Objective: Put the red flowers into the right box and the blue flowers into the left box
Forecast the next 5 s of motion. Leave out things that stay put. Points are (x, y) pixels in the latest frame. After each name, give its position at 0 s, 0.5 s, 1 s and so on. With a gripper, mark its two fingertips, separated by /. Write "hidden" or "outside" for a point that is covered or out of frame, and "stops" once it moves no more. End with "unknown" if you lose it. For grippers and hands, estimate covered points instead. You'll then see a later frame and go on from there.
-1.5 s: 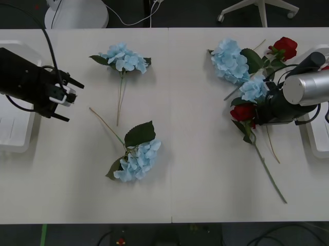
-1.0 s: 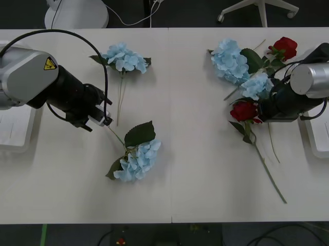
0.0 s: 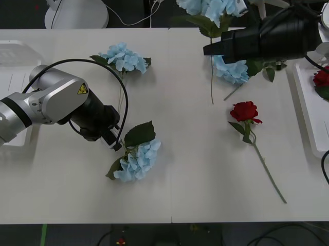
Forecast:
blue hydrangea: (131, 150) (135, 139) (139, 128) (71, 96) (3, 64) (4, 74) (5, 84) (5, 88) (5, 88) (5, 88) hidden
blue hydrangea: (211, 28) (186, 24) (162, 20) (155, 18) (148, 15) (143, 16) (138, 16) (135, 17) (133, 17) stops
robot's left gripper: (107, 136)/(117, 128) (112, 129)/(112, 129) (114, 108)/(114, 108) (43, 83)/(43, 83) outside outside outside (5, 84)/outside (57, 80)/(56, 70) (93, 72)/(92, 65) (131, 72)/(126, 66)
robot's right gripper: (205, 50)/(205, 50) (166, 34)/(166, 34) (152, 38)/(152, 38) (145, 35)/(145, 35) (138, 30)/(138, 30) (132, 31)/(132, 31) (127, 31)/(127, 31) (124, 33)/(124, 33) (121, 32)/(122, 32) stops

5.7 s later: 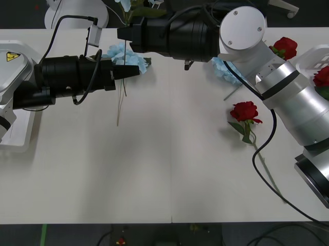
blue hydrangea: (132, 18) (132, 18) (129, 14) (84, 14) (16, 36) hidden hidden hidden hidden hidden hidden
robot's left gripper: (138, 69)/(138, 69) (138, 69)/(138, 68) (138, 67)/(138, 67) (98, 61)/(98, 61) outside outside outside outside outside (59, 80)/(37, 79) (118, 76)/(96, 74)
robot's right gripper: (120, 32)/(120, 32) (119, 31)/(120, 31) (108, 28)/(129, 32) (139, 58)/(157, 59) (202, 109)/(225, 101) (234, 120)/(261, 108) (239, 134)/(265, 124) (236, 137)/(262, 131) (240, 139)/(266, 133) (244, 138)/(260, 134) (250, 136)/(251, 136)

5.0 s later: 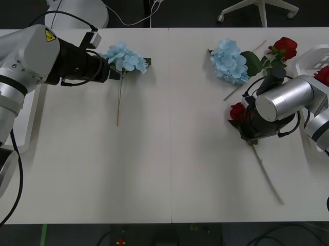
blue hydrangea: (122, 71) (122, 71) (122, 71) (122, 71) (133, 71) (133, 63) (133, 67) (129, 77) stops
red rose: (249, 137) (260, 126) (319, 64) hidden hidden hidden hidden hidden hidden hidden hidden
robot's left gripper: (118, 76)/(96, 74) (132, 89)/(110, 83) (132, 99)/(110, 92) (125, 100)/(118, 98) (121, 101)/(121, 100) (119, 90)/(119, 90) (118, 68)/(118, 68) (86, 63)/(85, 63) (103, 71)/(89, 69) (115, 83)/(92, 80) (107, 50)/(88, 47)
robot's right gripper: (250, 136)/(251, 136) (260, 124)/(261, 124) (321, 66)/(321, 66) outside outside outside (309, 85)/outside (284, 70)/(306, 79) (251, 82)/(270, 93) (234, 86)/(253, 96) (230, 85)/(248, 97)

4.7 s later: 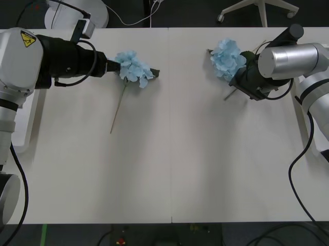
red rose: (270, 62) (270, 62) (270, 62) (270, 62) (270, 62) (268, 61) (261, 61) (272, 76) (278, 100) (278, 105) (278, 106)
robot's left gripper: (118, 68)/(96, 65) (84, 50)/(68, 52) (20, 38)/outside outside (21, 105)/(4, 77) (77, 102)/(54, 99) (117, 96)/(93, 92) (129, 105)/(106, 100) (128, 106)/(114, 103) (120, 104)/(120, 104) (107, 76)/(107, 76)
robot's right gripper: (232, 85)/(250, 96) (229, 87)/(247, 98) (230, 89)/(248, 99) (230, 92)/(246, 101) (228, 93)/(241, 100) (230, 95)/(234, 98) (235, 104)/(235, 104) (269, 128)/(269, 128) (290, 157)/(290, 157) (268, 154)/(290, 153) (268, 99)/(296, 104)

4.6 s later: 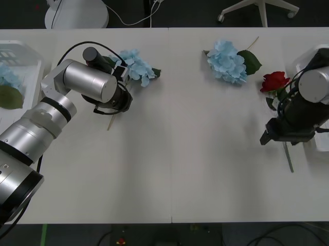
blue hydrangea: (7, 88) (7, 88) (7, 88) (7, 88) (8, 88) (10, 80) stops
red rose: (278, 106) (278, 106) (278, 106) (278, 106) (274, 102) (285, 81) hidden hidden hidden hidden hidden
robot's left gripper: (121, 102)/(121, 102) (84, 71)/(84, 71) outside outside outside outside outside outside (18, 90)/(5, 62) (58, 113)/(53, 86) (92, 122)/(89, 99)
robot's right gripper: (263, 143)/(290, 143) (267, 96)/(295, 101) (263, 101)/(290, 103) (260, 105)/(280, 107) (271, 104)/(271, 104) (277, 82)/(278, 82) outside outside outside outside outside

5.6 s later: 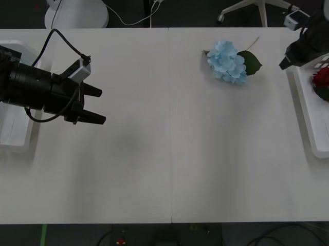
blue hydrangea: (232, 61) (232, 61) (233, 61) (235, 63) (235, 80) (232, 101) (228, 107) (224, 113) stops
robot's right gripper: (285, 66)/(311, 52) (251, 73)/(274, 63) (236, 73)/(258, 62) (244, 72)/(249, 70) (235, 98)/(236, 98) (214, 121)/(215, 121) (231, 118)/(245, 124) (269, 105)/(283, 88) (259, 120)/(272, 103) (235, 129)/(247, 111) (220, 126)/(234, 109)

